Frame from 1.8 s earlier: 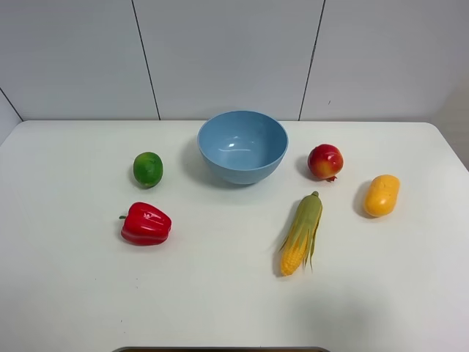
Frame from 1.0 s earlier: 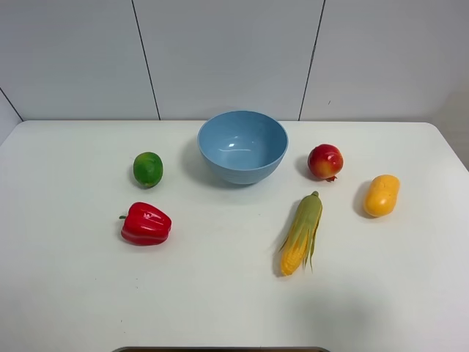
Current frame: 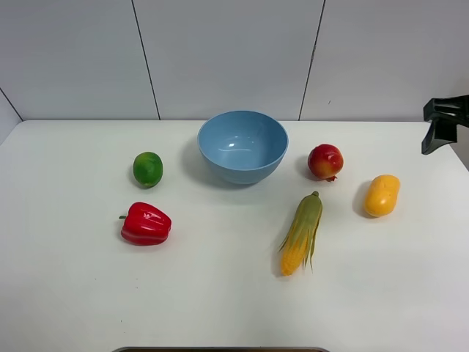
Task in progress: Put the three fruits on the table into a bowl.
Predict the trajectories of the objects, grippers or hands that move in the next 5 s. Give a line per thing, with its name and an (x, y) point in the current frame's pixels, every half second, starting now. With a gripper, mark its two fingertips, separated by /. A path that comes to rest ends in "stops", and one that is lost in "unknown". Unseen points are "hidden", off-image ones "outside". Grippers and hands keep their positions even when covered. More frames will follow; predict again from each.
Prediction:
yellow mango: (382, 196) (382, 196) (382, 196) (382, 196) (382, 196) (382, 196) (382, 196) (383, 196) (383, 196) (383, 195) (397, 173)
right gripper: (424, 154)/(468, 165) (400, 179)/(463, 192) (397, 185)/(453, 200) (386, 186)/(437, 202) (373, 179)/(418, 195) (365, 186)/(408, 202) (361, 194)/(401, 210) (363, 194)/(401, 207) (364, 194)/(400, 205) (365, 194)/(399, 204) (377, 171)/(413, 181)

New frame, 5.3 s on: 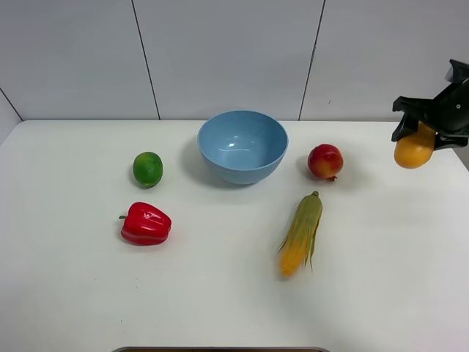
yellow mango: (415, 144) (353, 96) (273, 100) (246, 137) (241, 156) (245, 157) stops
right gripper: (393, 141)/(433, 150) (330, 95)/(370, 97) (254, 103)/(289, 102) (234, 133)/(271, 129) (250, 130)/(294, 125) (289, 112)/(331, 110) (310, 130)/(352, 127) (323, 146)/(366, 143) (318, 156)/(358, 154) (313, 163)/(352, 161) (310, 166)/(348, 164)

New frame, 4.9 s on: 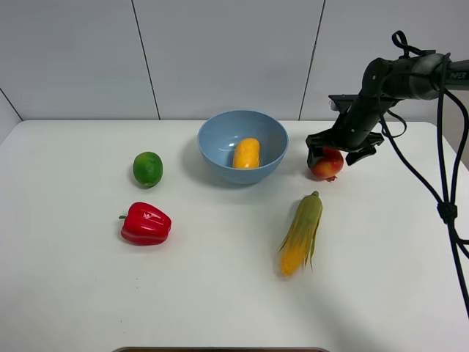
red pomegranate: (325, 162) (325, 162) (325, 162) (326, 162) (327, 161) (327, 161) (331, 148) (340, 114) (287, 105) (262, 126) (259, 139)
right gripper: (310, 167)/(349, 165) (309, 162)/(347, 160) (307, 168)/(344, 165) (304, 174)/(341, 171) (306, 172)/(341, 168) (306, 172)/(341, 168) (308, 159)/(345, 155) (315, 125)/(357, 119) (263, 118)/(302, 111) (242, 139)/(278, 131) (260, 122)/(304, 110)

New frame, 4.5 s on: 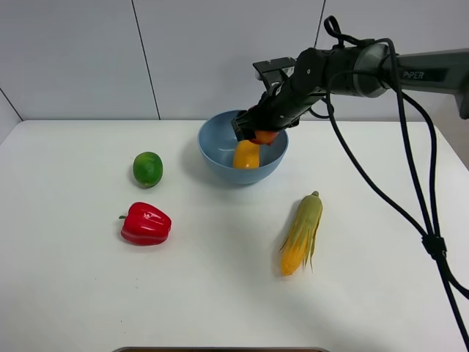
yellow mango: (246, 157) (241, 155) (235, 153) stops
red pomegranate: (262, 127) (259, 139) (256, 152) (255, 159) stops
right gripper: (241, 140)/(277, 132) (261, 121)/(305, 109) (281, 102)/(333, 87) (292, 91)/(348, 74) outside outside outside outside outside outside outside

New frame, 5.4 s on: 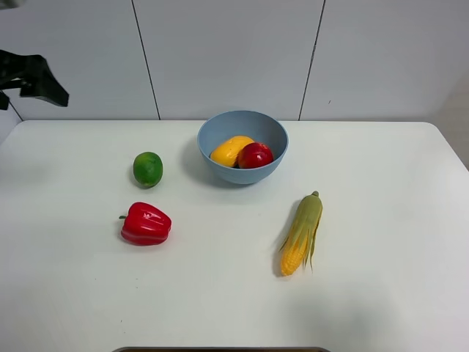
green lime: (148, 169) (148, 169) (148, 169) (148, 169) (146, 169) (144, 168) (142, 167) (141, 165) (140, 157) (161, 123) (207, 109)
left gripper: (6, 109)/(66, 106) (83, 136)/(133, 134) (118, 157)/(162, 156) (123, 167)/(165, 169) (125, 170)/(163, 173) (127, 173)/(161, 176) (129, 174)/(159, 178) (128, 173)/(159, 176) (127, 165)/(158, 169) (149, 131)/(182, 132) (197, 121)/(227, 117)

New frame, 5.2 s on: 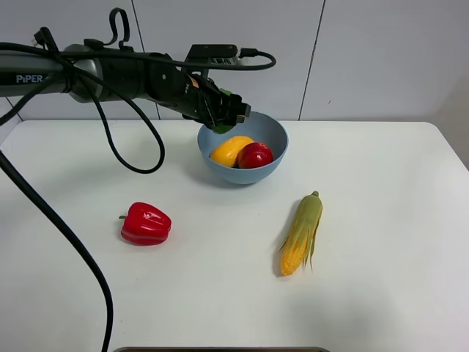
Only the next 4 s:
red pomegranate: (255, 159) (259, 157) (262, 149) stops
green lime: (222, 113) (229, 152) (233, 165) stops
left gripper: (213, 125)/(241, 122) (217, 137)/(251, 134) (183, 119)/(228, 127) (65, 112)/(122, 124) (16, 112)/(37, 124) outside outside outside outside

